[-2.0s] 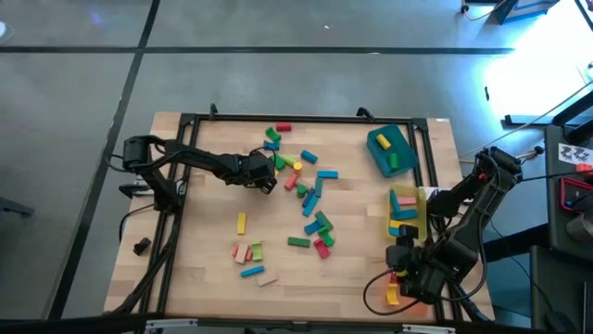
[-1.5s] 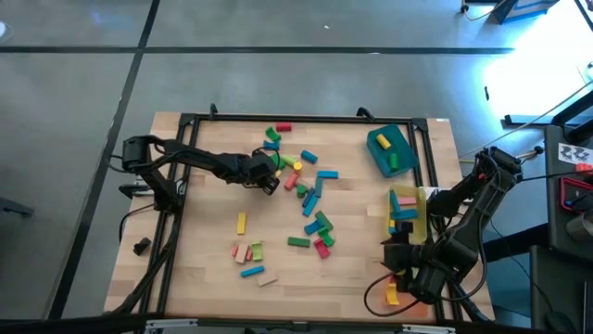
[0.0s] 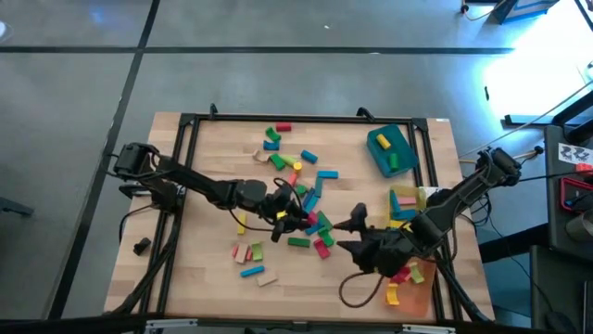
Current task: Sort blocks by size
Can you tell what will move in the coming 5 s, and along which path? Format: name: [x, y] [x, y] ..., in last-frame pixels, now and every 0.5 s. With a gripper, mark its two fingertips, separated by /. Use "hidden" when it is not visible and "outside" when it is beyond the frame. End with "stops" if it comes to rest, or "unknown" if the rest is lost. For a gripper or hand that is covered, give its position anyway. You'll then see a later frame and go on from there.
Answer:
red arch block: [310, 219] [309, 225] [308, 228] [307, 230] [310, 233] [335, 248] [375, 275] [402, 293] [406, 299] stops
robot's left gripper: [312, 219]/[311, 226] [311, 225]/[309, 231] [311, 225]/[309, 232] [310, 228]/[308, 235] [310, 227]/[307, 239] [302, 227]/[300, 239] [302, 226]/[300, 238] [302, 224]/[301, 235] [302, 198]/[305, 210] [298, 187]/[302, 198] [297, 183]/[301, 194]
robot's right gripper: [336, 241]/[333, 226] [317, 236]/[310, 221] [312, 237]/[304, 223] [310, 234]/[305, 225] [311, 234]/[307, 225] [341, 251]/[336, 243] [383, 280]/[382, 270] [413, 301]/[412, 290] [415, 304]/[415, 291] [406, 299]/[406, 287] [402, 297]/[401, 284]

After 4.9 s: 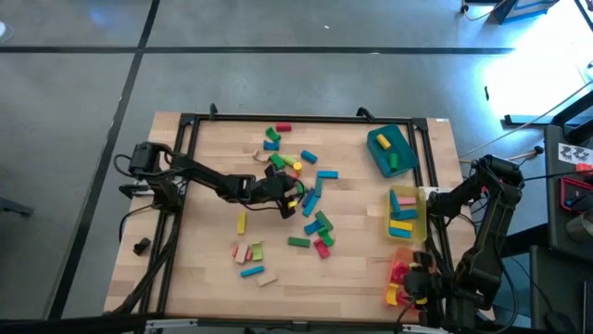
green cylinder block: [301, 190] [301, 190] [301, 189] [302, 188] [308, 185] [314, 182] [316, 181] [315, 182] [314, 183] hidden hidden
robot's left gripper: [297, 182]/[302, 193] [299, 185]/[303, 196] [301, 184]/[305, 194] [303, 185]/[305, 191] [317, 177]/[319, 183] [319, 177]/[320, 185] [318, 176]/[319, 184] [319, 182]/[319, 191] [319, 184]/[319, 195] [316, 184]/[317, 199] [313, 186]/[314, 201]
robot's right gripper: [403, 297]/[402, 284] [401, 296]/[400, 283] [394, 290]/[392, 277] [383, 268]/[383, 256] [373, 222]/[378, 211] [360, 190]/[367, 181] [328, 190]/[330, 179] [315, 192]/[316, 180] [315, 191]/[315, 182] [335, 161]/[338, 153] [377, 134]/[382, 127]

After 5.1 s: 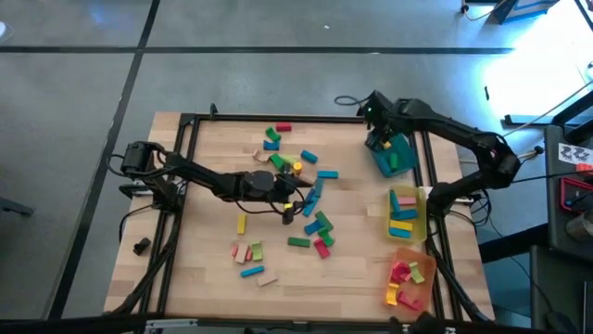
pink cylinder block: hidden hidden [291, 181] [291, 181] [291, 181] [292, 182] [296, 183] [304, 183] [311, 184] [311, 188] [316, 181]
robot's left gripper: [312, 187]/[314, 201] [310, 181]/[313, 195] [287, 171]/[295, 181] [286, 174]/[294, 184] [284, 178]/[291, 187] [289, 184]/[292, 188] [296, 184]/[299, 189] [306, 178]/[308, 185] [312, 185]/[313, 192] stops
robot's right gripper: [380, 132]/[386, 126] [388, 127]/[395, 120] [381, 127]/[388, 121] [379, 127]/[386, 120] [379, 127]/[386, 120] [366, 138]/[371, 132] [346, 157]/[348, 149] [322, 178]/[321, 167] [316, 189]/[314, 178] [317, 193]/[315, 184] [317, 193]/[314, 184]

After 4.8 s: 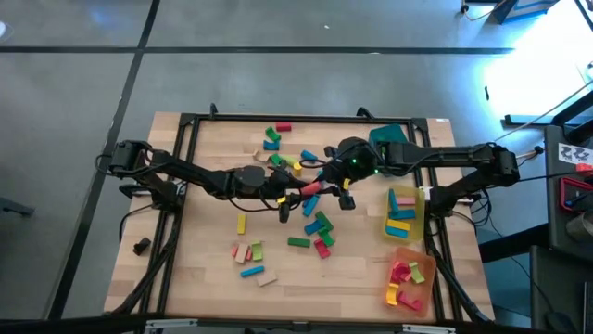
pink cylinder block: [311, 188] [323, 171] hidden hidden hidden [394, 153] [394, 153] [394, 153] [394, 153] [394, 153] hidden
yellow cylinder block: [297, 168] [297, 168] [297, 168] [297, 168] [297, 168] [297, 168] [297, 168] [298, 166] [299, 163] [309, 154] [315, 163]
robot's left gripper: [312, 187]/[313, 195] [309, 185]/[311, 197] [302, 184]/[305, 196] [301, 184]/[304, 196] [300, 180]/[303, 191] [291, 170]/[296, 181] [291, 164]/[296, 175] [296, 161]/[302, 171] [299, 162]/[302, 168] [312, 152]/[315, 157] [318, 161]/[320, 167]
robot's right gripper: [317, 193]/[315, 185] [318, 184]/[317, 175] [363, 144]/[365, 135] [387, 130]/[390, 123] [385, 132]/[392, 122] [380, 137]/[386, 128] [378, 137]/[384, 127] [373, 135]/[379, 126] [365, 137]/[371, 129] [344, 144]/[346, 136] [327, 172]/[326, 162]

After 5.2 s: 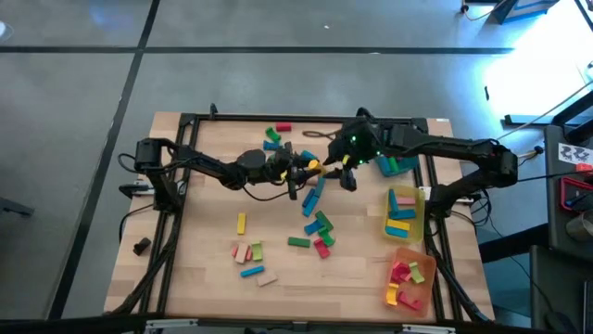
yellow cylinder block: [317, 167] [318, 175] hidden hidden hidden hidden hidden hidden hidden [385, 143] hidden
yellow rectangular block: [241, 223] [241, 223] [241, 223] [241, 223] [241, 223] [241, 223] hidden hidden hidden [291, 201] [295, 194]
robot's left gripper: [320, 164]/[321, 171] [321, 173]/[322, 180] [321, 173]/[322, 186] [319, 181]/[320, 195] [291, 190]/[293, 203] [238, 210]/[246, 219] [236, 220]/[246, 227] [234, 221]/[243, 228] [245, 219]/[249, 222] [280, 208]/[282, 212] [304, 181]/[307, 186]
robot's right gripper: [324, 177]/[324, 166] [319, 186]/[318, 177] [322, 183]/[321, 175] [361, 150]/[363, 143] [386, 137]/[390, 131] [386, 141]/[392, 132] [382, 141]/[388, 132] [379, 143]/[386, 135] [375, 146]/[382, 138] [361, 156]/[365, 150] [341, 169]/[344, 164]

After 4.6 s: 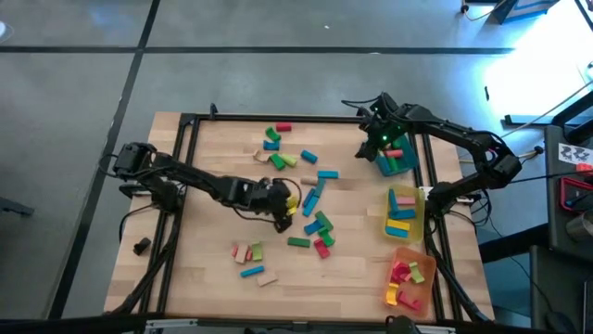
yellow rectangular block: [291, 201] [296, 192] [302, 182] [306, 178] [310, 174] [313, 172] hidden hidden hidden hidden [406, 207]
robot's left gripper: [289, 203]/[291, 207] [303, 179]/[306, 184] [304, 179]/[306, 184] [305, 179]/[308, 183] [310, 177]/[313, 182] [310, 175]/[313, 181] [305, 188]/[307, 194] [294, 190]/[296, 196] [294, 190]/[296, 196] [282, 203]/[284, 208] [266, 225]/[266, 231]
robot's right gripper: [356, 157]/[360, 152] [336, 173]/[338, 167] [315, 178]/[318, 172] [310, 180]/[314, 173] [310, 177]/[315, 171] [312, 175]/[313, 173] [321, 177]/[322, 175] [361, 185]/[362, 183] [400, 193]/[402, 191] [401, 194]/[404, 191] [399, 194]/[406, 186]

